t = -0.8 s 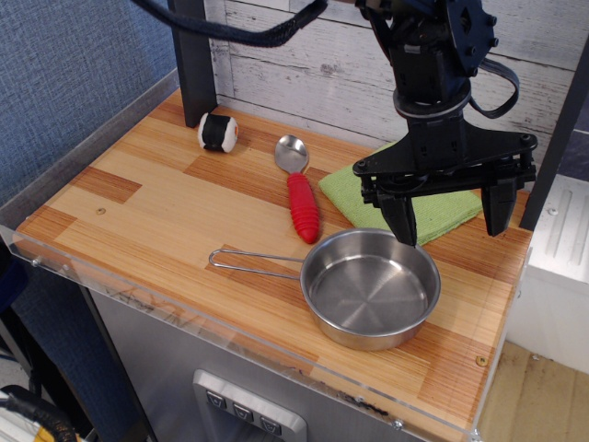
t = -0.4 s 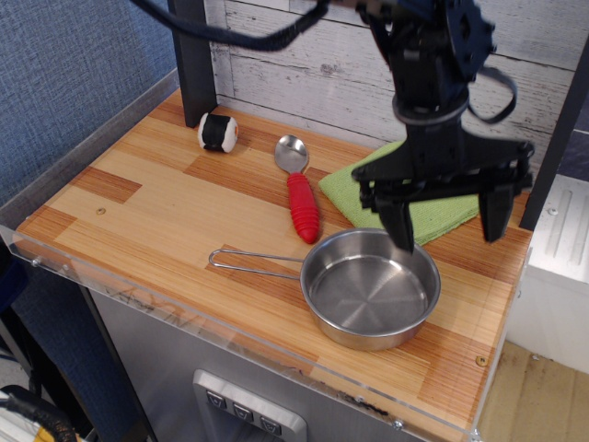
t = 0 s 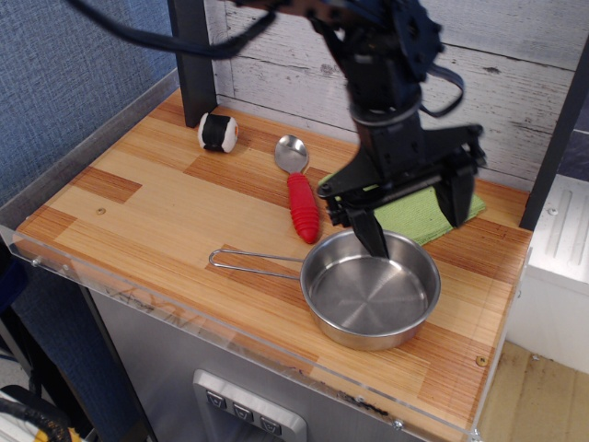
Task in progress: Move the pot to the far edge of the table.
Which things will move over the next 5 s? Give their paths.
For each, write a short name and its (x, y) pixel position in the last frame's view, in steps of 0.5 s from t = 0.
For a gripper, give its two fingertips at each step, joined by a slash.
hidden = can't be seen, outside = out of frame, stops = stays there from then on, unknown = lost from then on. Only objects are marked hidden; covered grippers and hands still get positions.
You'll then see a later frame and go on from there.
steel pot with wire handle: (368, 288) (368, 288) (368, 288) (368, 288) (369, 288) (371, 287) (375, 274) (378, 282) (379, 241) (320, 183) (233, 156)
black robot gripper: (381, 257)/(457, 226) (339, 300)/(415, 261) (300, 332)/(373, 290) (271, 342)/(340, 302) (281, 329)/(342, 294) (305, 325)/(355, 300) (320, 317)/(346, 302) (321, 326)/(338, 312) (317, 285)/(335, 271) (264, 232)/(279, 218) (187, 206)/(201, 193)

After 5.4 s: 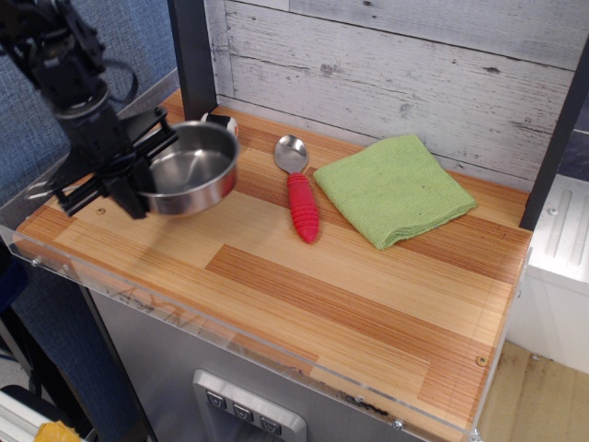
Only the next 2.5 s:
steel pot with wire handle: (179, 169) (159, 187) (144, 192) stops
black robot gripper: (138, 217)/(152, 204) (123, 234)/(136, 221) (109, 243)/(122, 229) (103, 227)/(134, 201) (97, 212)/(145, 173) (90, 177)/(147, 129)

